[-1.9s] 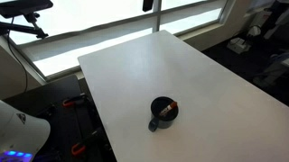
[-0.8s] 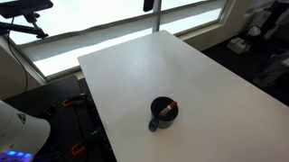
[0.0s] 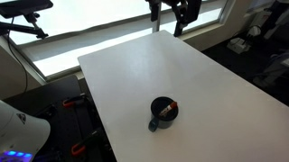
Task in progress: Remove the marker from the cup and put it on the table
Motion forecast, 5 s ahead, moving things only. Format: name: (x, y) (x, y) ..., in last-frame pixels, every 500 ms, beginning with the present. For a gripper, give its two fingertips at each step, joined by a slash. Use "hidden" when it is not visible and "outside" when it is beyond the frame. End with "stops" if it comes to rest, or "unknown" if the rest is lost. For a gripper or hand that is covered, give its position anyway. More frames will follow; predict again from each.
gripper: (178, 35)/(156, 22) (185, 57)/(166, 43) (187, 73)/(169, 59) (186, 89)/(170, 74) (184, 96)/(169, 81) (178, 99)/(163, 82) (183, 103)/(168, 84) (187, 96)/(171, 78) (186, 99)/(171, 81) (179, 104)/(166, 87) (177, 107)/(166, 90)

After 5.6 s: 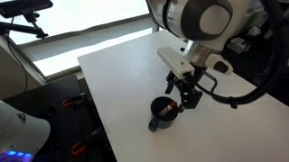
white marker with red cap: (166, 110) (166, 111) (167, 113) (168, 113) (168, 108) (162, 97) (151, 95) (138, 95) (133, 103) (134, 107) (136, 109)
gripper: (179, 111)/(168, 94) (177, 114)/(169, 102) (175, 110)/(172, 106) (175, 109)/(173, 106) (182, 99)/(179, 96) (174, 88)/(171, 85) (160, 79)/(157, 77) (144, 85)/(142, 82) (140, 95)/(137, 92) (141, 100)/(138, 97) (144, 102)/(141, 100)

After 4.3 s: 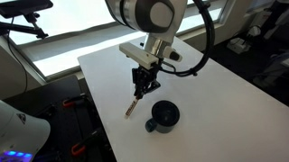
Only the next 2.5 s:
white marker with red cap: (133, 106) (136, 108) (137, 110) (138, 110) (138, 111) (139, 113)
gripper: (140, 98)/(137, 96) (142, 101)/(140, 99) (145, 103)/(142, 100) (145, 103)/(143, 101) (147, 104)/(142, 100) (149, 105)/(140, 98)

